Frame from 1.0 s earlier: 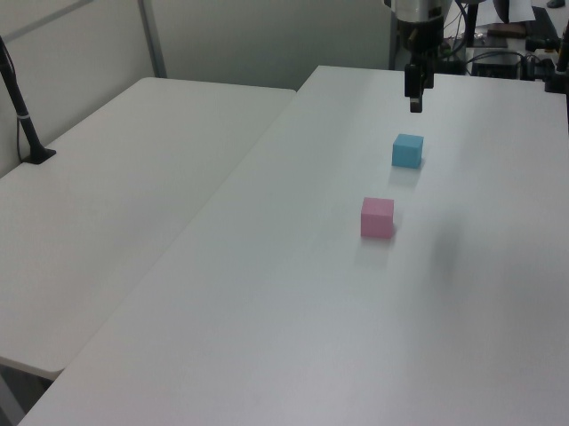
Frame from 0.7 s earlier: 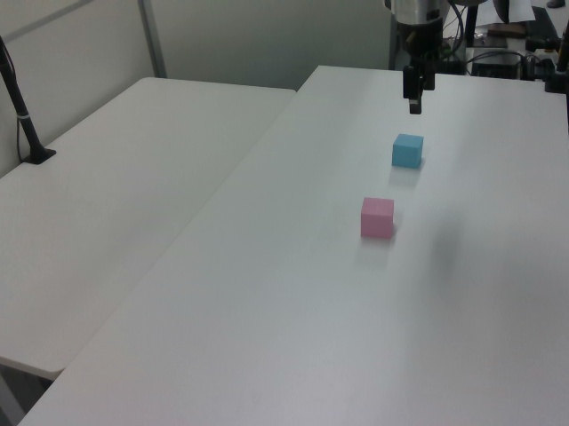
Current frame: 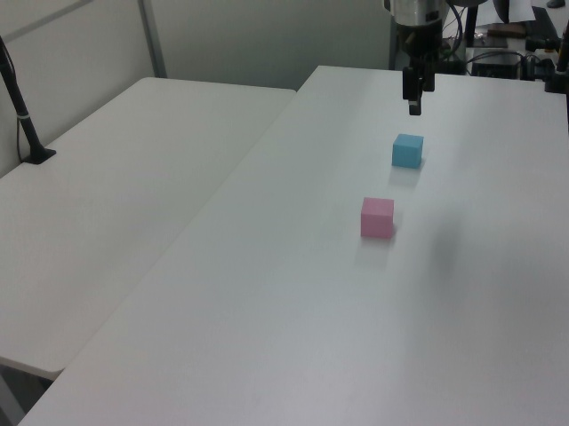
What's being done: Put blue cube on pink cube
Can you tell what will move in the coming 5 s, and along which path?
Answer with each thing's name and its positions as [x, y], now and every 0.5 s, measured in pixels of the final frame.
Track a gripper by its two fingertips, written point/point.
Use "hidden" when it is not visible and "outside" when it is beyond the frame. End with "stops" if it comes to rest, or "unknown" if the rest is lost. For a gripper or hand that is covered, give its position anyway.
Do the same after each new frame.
blue cube: [407, 151] [407, 151] [407, 151] [407, 151] [407, 151] [407, 151] [407, 151] [407, 151] [407, 151] [407, 146] [407, 126]
gripper: [428, 93]/[416, 115] [429, 95]/[416, 116] [429, 96]/[417, 118] [429, 96]/[417, 119] [428, 97]/[416, 119] [430, 78]/[421, 95] [424, 79]/[412, 94] [412, 109]/[402, 127] [410, 141]/[403, 160] [410, 148]/[406, 160] [409, 124]/[404, 135]

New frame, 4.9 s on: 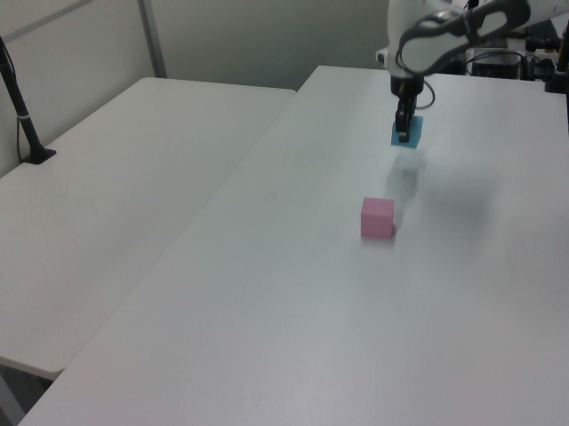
blue cube: [407, 131] [406, 76] [390, 89] [369, 115] [375, 136] [383, 169] [380, 193] stops
gripper: [408, 131]/[404, 143] [409, 75]/[404, 85] [390, 91]/[385, 101] [370, 117]/[365, 127] [377, 135]/[372, 147] [382, 168]/[378, 182] [381, 191]/[377, 207] [381, 192]/[373, 218] [381, 153]/[371, 179] [404, 102]/[392, 123] [431, 68]/[419, 87]

